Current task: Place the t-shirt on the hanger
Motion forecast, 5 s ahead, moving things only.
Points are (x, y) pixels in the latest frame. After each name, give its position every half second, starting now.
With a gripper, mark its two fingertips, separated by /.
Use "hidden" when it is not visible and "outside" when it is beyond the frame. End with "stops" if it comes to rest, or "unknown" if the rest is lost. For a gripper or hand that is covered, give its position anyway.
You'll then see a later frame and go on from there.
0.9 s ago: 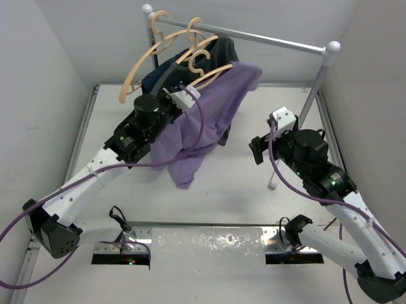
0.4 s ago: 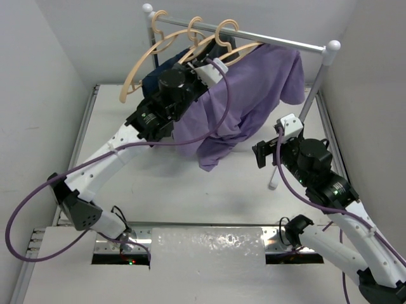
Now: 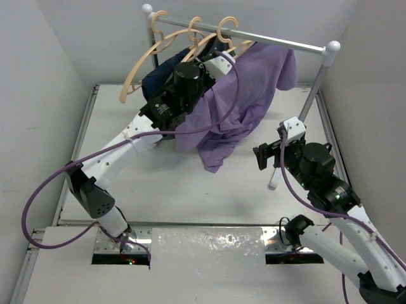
purple t-shirt: (236, 101) (234, 103) (224, 103) (224, 103) (224, 103) (224, 104) (223, 105) (221, 107) (227, 108) stops
wooden hanger: (230, 49) (228, 53) (226, 54) (226, 54) (226, 54) (226, 54) (230, 56) (235, 58) (237, 58) stops
robot's left gripper: (202, 67)/(204, 70) (202, 76)/(207, 81) (170, 89)/(194, 111) (119, 147)/(143, 161) (163, 126)/(181, 147) (177, 118)/(196, 135) (180, 111)/(182, 112) (175, 108)/(176, 109) (186, 126)/(192, 140) (176, 131)/(187, 157) (115, 158)/(136, 169)
robot's right gripper: (254, 147)/(279, 135) (253, 150)/(277, 138) (261, 166)/(286, 161) (259, 179)/(282, 178) (242, 139)/(253, 139) (246, 128)/(260, 133) (247, 128)/(248, 128) (252, 99)/(259, 100) (246, 123)/(266, 121) (241, 143)/(262, 140) (261, 179)/(284, 177)

